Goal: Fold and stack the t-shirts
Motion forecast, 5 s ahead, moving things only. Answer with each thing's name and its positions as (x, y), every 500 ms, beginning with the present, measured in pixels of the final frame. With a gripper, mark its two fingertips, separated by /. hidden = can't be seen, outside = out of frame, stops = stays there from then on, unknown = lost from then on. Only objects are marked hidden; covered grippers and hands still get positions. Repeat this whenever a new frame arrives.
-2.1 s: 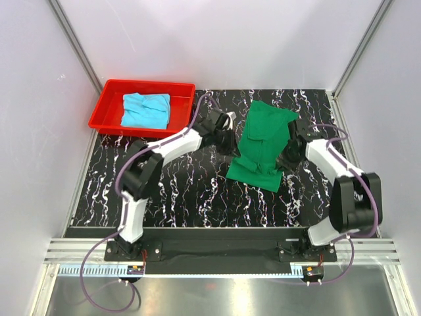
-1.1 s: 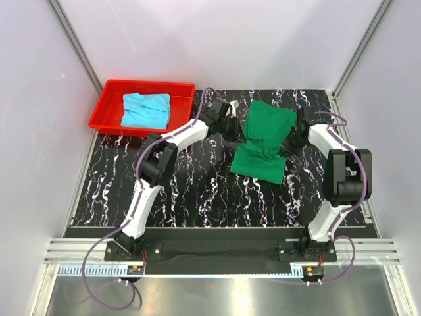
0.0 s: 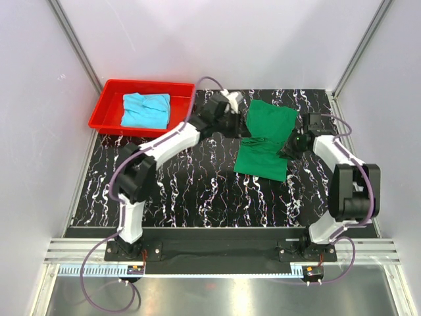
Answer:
green t-shirt: (265, 140) (265, 140) (266, 140) (266, 140) (266, 140) (266, 140) (266, 140) (266, 140) (266, 140) (264, 143) (257, 154)
robot's left gripper: (245, 135)/(250, 135) (254, 147)/(257, 147) (249, 134)/(256, 132) (239, 122)/(250, 122) (223, 161)/(237, 160) (231, 170)/(241, 165) (233, 171)/(240, 165) (234, 172)/(239, 166) (233, 173)/(240, 166) (237, 170)/(237, 170) (219, 184)/(219, 184)
robot's right gripper: (277, 154)/(280, 156) (272, 152)/(273, 153) (281, 138)/(283, 140) (282, 136)/(292, 143) (279, 165)/(293, 176) (279, 174)/(288, 186) (280, 173)/(286, 185) (281, 172)/(286, 182) (281, 172)/(286, 181) (283, 177)/(283, 177) (269, 194)/(269, 194)

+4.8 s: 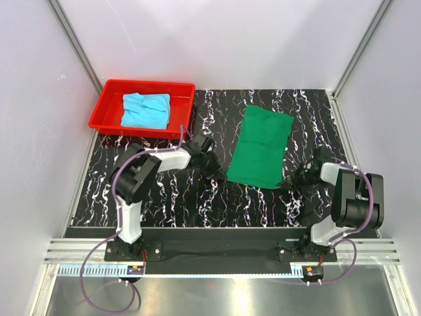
green t-shirt: (261, 148) (251, 164) (252, 157) (254, 150) (255, 138) (255, 128) (254, 136) (250, 162) (246, 170) (246, 164) (246, 152)
robot's left gripper: (225, 178)/(225, 178) (217, 199)/(217, 199) (222, 181)/(222, 181) (222, 155)/(222, 155) (227, 136)/(227, 136) (228, 119)/(228, 119) (221, 159)/(221, 159) (218, 197)/(218, 197) (215, 211)/(215, 211) (222, 174)/(222, 174) (221, 153)/(221, 153)
robot's right gripper: (278, 187)/(278, 187) (271, 202)/(271, 202) (276, 194)/(276, 194) (275, 165)/(275, 165) (278, 143)/(278, 143) (278, 134)/(278, 134) (275, 165)/(275, 165) (274, 198)/(274, 198) (271, 210)/(271, 210) (271, 176)/(271, 176) (266, 152)/(266, 152)

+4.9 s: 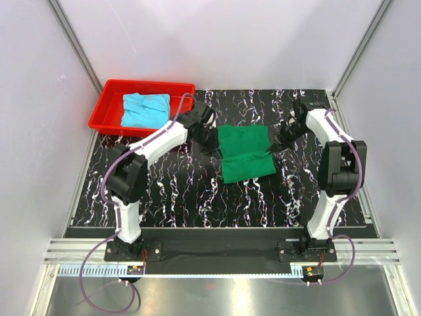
green t-shirt: (246, 153) (244, 144) (244, 141) (244, 146) (242, 162) (240, 172) (240, 171) (238, 171) (233, 171) stops
robot's left gripper: (221, 157)/(221, 157) (222, 141)/(222, 141) (225, 129)/(225, 129) (219, 167)/(219, 167) (212, 206)/(212, 206) (206, 180)/(212, 181) (223, 162)/(223, 162) (215, 165)/(215, 165) (207, 163)/(209, 163) (204, 160)/(208, 160) (212, 163)/(213, 163)
robot's right gripper: (266, 153)/(266, 153) (262, 143)/(262, 143) (264, 137)/(264, 137) (267, 168)/(267, 168) (266, 206)/(267, 207) (266, 170)/(270, 174) (262, 166)/(262, 166) (257, 157)/(257, 157) (257, 166)/(257, 166) (258, 160)/(259, 160) (260, 170)/(260, 170)

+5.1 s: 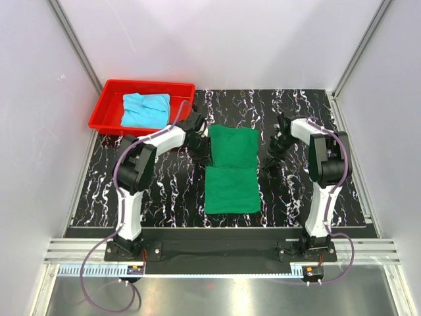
robot's left gripper: (207, 164)/(212, 163) (207, 172)/(210, 172) (211, 206)/(211, 206) (213, 208)/(213, 208) (209, 206)/(211, 206) (208, 207)/(210, 207) (210, 210)/(212, 210) (201, 204)/(212, 205) (189, 210)/(199, 209) (192, 211)/(201, 207) (196, 212)/(202, 208)
robot's right gripper: (263, 167)/(264, 168) (249, 182)/(250, 183) (232, 206)/(232, 206) (246, 207)/(246, 207) (259, 202)/(259, 202) (254, 209)/(254, 209) (252, 220)/(252, 220) (255, 212)/(261, 215) (248, 218)/(257, 225) (247, 215)/(255, 222) (248, 215)/(255, 222)

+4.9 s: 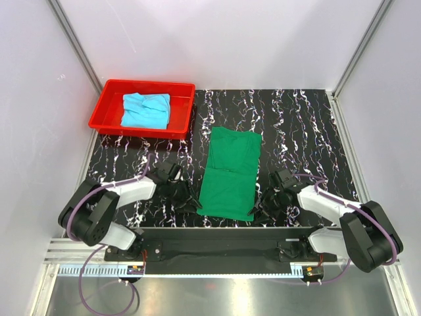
green t-shirt: (231, 174) (230, 174) (230, 175) (229, 176) (229, 174) (228, 172) (228, 166) (229, 160) (228, 154) (228, 149) (226, 146)
robot's left gripper: (195, 212)/(201, 207) (199, 211)/(199, 211) (199, 211)/(199, 211) (198, 219)/(198, 219) (196, 221)/(196, 221) (200, 179)/(200, 179) (204, 159)/(204, 159) (205, 144)/(205, 144) (208, 136)/(208, 136) (201, 126)/(207, 123) (207, 124)/(209, 124)
robot's right gripper: (248, 215)/(255, 222) (247, 214)/(254, 222) (250, 217)/(250, 217) (253, 220)/(253, 220) (253, 222)/(253, 222) (247, 185)/(247, 185) (248, 164)/(248, 164) (250, 151)/(250, 151) (250, 142)/(250, 142) (254, 126)/(260, 134) (255, 126)/(257, 129)

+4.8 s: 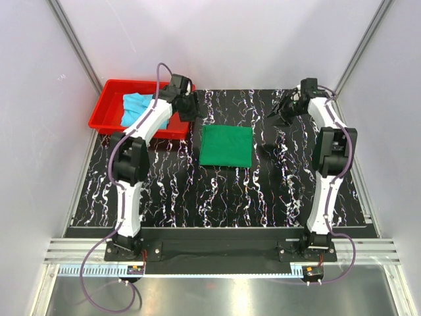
green t-shirt: (226, 146) (226, 146) (226, 145) (226, 144) (226, 144) (226, 144) (226, 144) (225, 144) (228, 144) (256, 149) (299, 170)
robot's left gripper: (194, 119)/(203, 117) (221, 126)/(221, 126) (219, 127)/(219, 127) (213, 123)/(213, 123) (209, 122)/(218, 118) (206, 110)/(218, 107) (187, 155)/(200, 153) (182, 157)/(196, 155) (180, 159)/(194, 156) (182, 161)/(195, 160) (185, 170)/(197, 172)
robot's right gripper: (264, 118)/(270, 125) (236, 128)/(236, 128) (237, 129)/(237, 129) (242, 126)/(242, 126) (256, 113)/(266, 123) (251, 125)/(261, 133) (244, 126)/(250, 132) (245, 130)/(247, 133) (246, 134)/(246, 134) (286, 155)/(286, 155) (326, 191)/(326, 191)

